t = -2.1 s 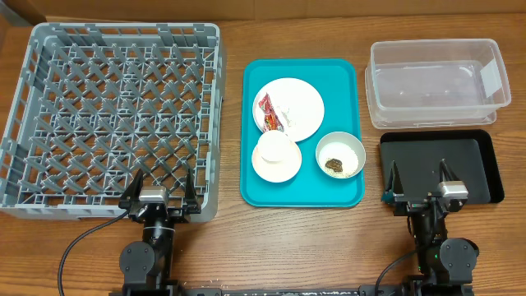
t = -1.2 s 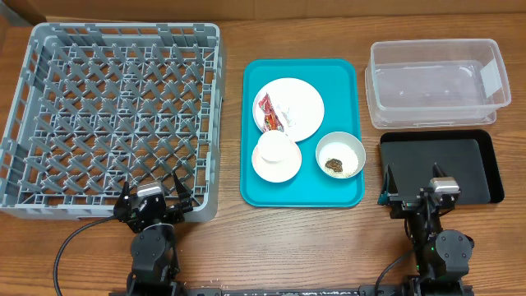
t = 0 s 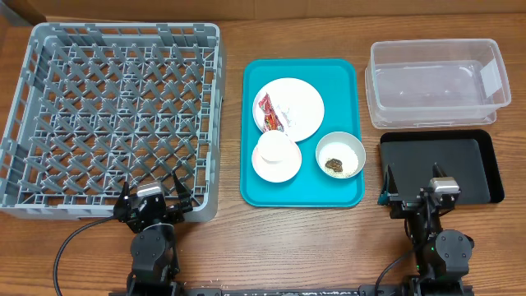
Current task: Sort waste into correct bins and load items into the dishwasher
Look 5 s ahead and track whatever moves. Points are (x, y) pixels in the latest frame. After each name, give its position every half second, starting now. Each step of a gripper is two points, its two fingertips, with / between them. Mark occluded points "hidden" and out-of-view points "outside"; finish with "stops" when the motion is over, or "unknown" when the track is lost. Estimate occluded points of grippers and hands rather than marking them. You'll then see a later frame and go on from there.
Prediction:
robot's left gripper: (128, 184)/(172, 174) (128, 184)/(172, 174) (158, 179)/(198, 176) (163, 184)/(204, 183) (155, 171)/(199, 166) (147, 160)/(195, 159) (128, 164)/(179, 158) (132, 170)/(181, 163) stops
robot's right gripper: (388, 167)/(432, 165) (388, 166)/(432, 166) (390, 169)/(431, 172) (393, 168)/(436, 171) (393, 146)/(438, 153) (394, 136)/(439, 143) (383, 122)/(427, 124) (362, 115)/(402, 112) (305, 107)/(336, 97) (299, 103)/(324, 101) (295, 119)/(309, 118)

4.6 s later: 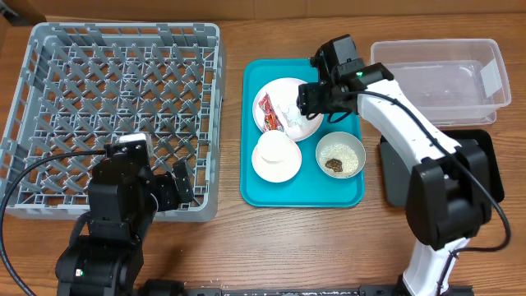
crumpled white napkin: (289, 113) (290, 113) (326, 81) (391, 36) (405, 78) (408, 87) stops
red snack wrapper: (270, 114) (270, 114) (270, 114) (270, 114) (270, 114) hidden hidden hidden (288, 108) (371, 51) (412, 70)
robot's right gripper: (299, 105)/(323, 103) (298, 119)/(305, 118) (315, 101)/(315, 101) (423, 50)/(423, 50) (421, 59)/(444, 68) (350, 57)/(377, 58) (274, 102)/(301, 91) (267, 120)/(288, 110) (288, 117)/(288, 117) (372, 42)/(372, 42) (419, 63)/(434, 71)

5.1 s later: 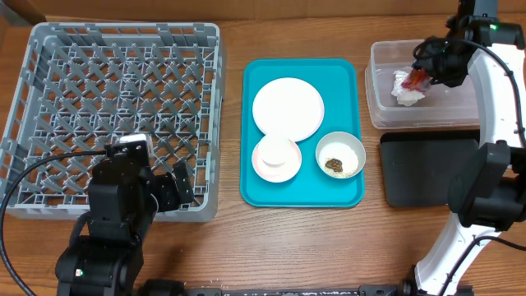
pale grey bowl: (340, 155) (340, 155) (340, 155) (340, 155) (340, 155) (340, 155) (341, 154) (342, 154) (343, 154) (364, 141) (406, 139)
white rice: (339, 160) (339, 160) (339, 160) (339, 160) (339, 160) (339, 160) (340, 160) (341, 160) (343, 160) (365, 147) (410, 145)
brown food scrap: (334, 165) (334, 165) (334, 165) (334, 165) hidden (334, 165) (335, 165) (336, 165) (338, 165) (359, 152) (407, 147)
robot's right gripper: (414, 65)/(434, 75) (418, 73)/(447, 88) (425, 89)/(455, 100) (373, 154)/(405, 155) (314, 169)/(337, 163) (310, 154)/(325, 151) (310, 155)/(320, 154) (315, 159)/(318, 158) (319, 157)/(320, 156) (330, 141)/(330, 141) (398, 118)/(398, 118)

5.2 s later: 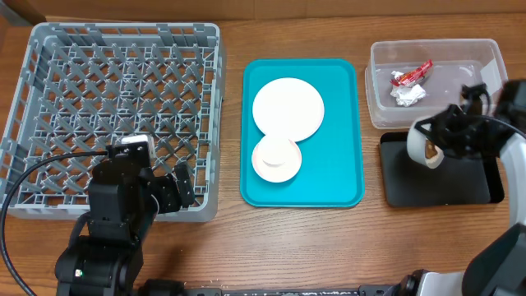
pale grey bowl: (425, 142) (437, 141) (441, 144) (445, 147) (431, 153) (402, 110) (304, 92) (291, 100) (279, 108) stops
white rice: (431, 149) (438, 171) (435, 170) (432, 169) stops
brown food scrap: (430, 150) (441, 163) (443, 164) (445, 165) (445, 166) (445, 166) hidden hidden hidden hidden hidden
robot's right gripper: (416, 127)/(416, 127) (440, 126)/(440, 126) (460, 122)/(460, 122) (475, 125)/(475, 125) (439, 135)/(439, 136) (389, 103)/(389, 103) (292, 103)/(292, 103) (269, 118)/(270, 118) (269, 130)/(279, 123) (306, 108)/(324, 105) (286, 150)/(301, 148)

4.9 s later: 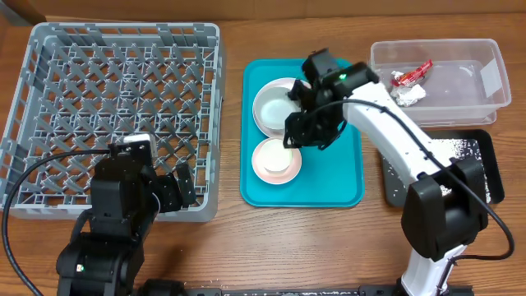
white cup: (276, 156) (282, 153) (299, 123) (302, 114) (297, 113) (291, 115) (290, 115) (290, 118) (249, 128) (182, 152) (150, 164)
robot's left gripper: (137, 173)/(186, 166) (139, 173)/(187, 167) (147, 171)/(194, 166) (218, 126)/(250, 131) (264, 105)/(274, 121) (285, 110)/(292, 128) (287, 112)/(291, 123) (285, 115)/(291, 123) (241, 127)/(256, 129) (152, 159)/(174, 152) (133, 174)/(157, 166)
robot's right gripper: (287, 146)/(303, 144) (296, 154)/(297, 154) (306, 128)/(306, 128) (321, 121)/(322, 121) (315, 117)/(315, 117) (305, 120)/(305, 120) (303, 121)/(303, 121) (304, 123)/(305, 124) (356, 119)/(361, 121) (383, 122)/(389, 125) (383, 122)/(389, 126)

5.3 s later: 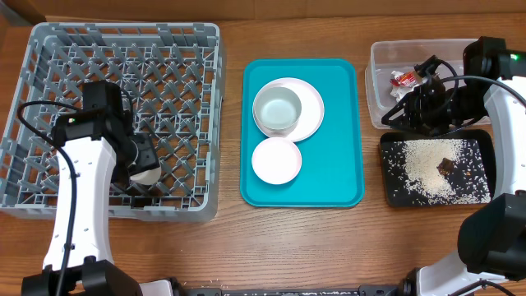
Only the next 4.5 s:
small pink dish: (276, 160) (276, 160) (276, 160) (276, 160) (276, 160) (276, 160) (276, 160) (261, 147) (224, 117) (187, 87)
robot's left gripper: (129, 172)/(151, 164) (122, 168)/(144, 159) (123, 175)/(155, 162) (118, 152)/(158, 134) (192, 131)/(236, 130) (275, 145)/(312, 155) (296, 173)/(299, 174) (303, 146)/(303, 146) (239, 78)/(239, 78) (186, 72)/(186, 72)
robot's right gripper: (383, 122)/(389, 126) (383, 122)/(389, 126) (383, 123)/(389, 126) (378, 121)/(394, 129) (384, 126)/(409, 138) (412, 128)/(448, 153) stops

